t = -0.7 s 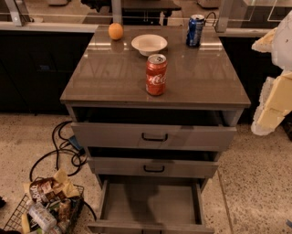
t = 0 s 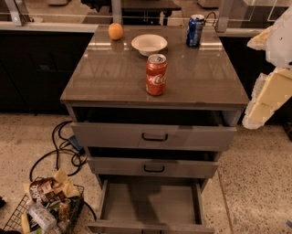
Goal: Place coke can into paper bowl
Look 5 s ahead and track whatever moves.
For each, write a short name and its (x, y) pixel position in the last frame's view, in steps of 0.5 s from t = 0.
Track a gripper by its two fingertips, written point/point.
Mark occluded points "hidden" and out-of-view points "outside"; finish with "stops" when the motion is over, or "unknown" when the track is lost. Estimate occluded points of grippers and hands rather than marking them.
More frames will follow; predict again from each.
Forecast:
red coke can: (156, 75) (156, 75) (156, 75) (156, 75) (156, 75) (156, 75) (156, 75) (156, 75) (156, 74) (156, 70) (159, 62)
robot gripper: (247, 125)/(248, 44) (228, 111)/(241, 45) (209, 97)/(233, 45) (197, 90)/(224, 43) (186, 83)/(214, 41) (175, 85)/(201, 48) (164, 87)/(188, 52) (155, 86)/(177, 55) (152, 79)/(167, 59) (153, 72)/(162, 59) (155, 63)/(165, 51)

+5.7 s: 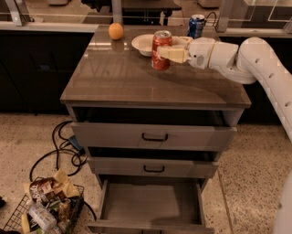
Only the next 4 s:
red coke can: (162, 50) (162, 37) (163, 23) (161, 15) (154, 20) (146, 24) (146, 32) (148, 34) (148, 35)
robot gripper: (158, 51)/(168, 40) (159, 36)/(169, 26) (160, 22)/(169, 11) (158, 13)/(167, 4) (150, 18)/(159, 9) (142, 23)/(151, 15) (141, 30)/(150, 21) (144, 32)/(152, 25) (144, 33)/(153, 27)

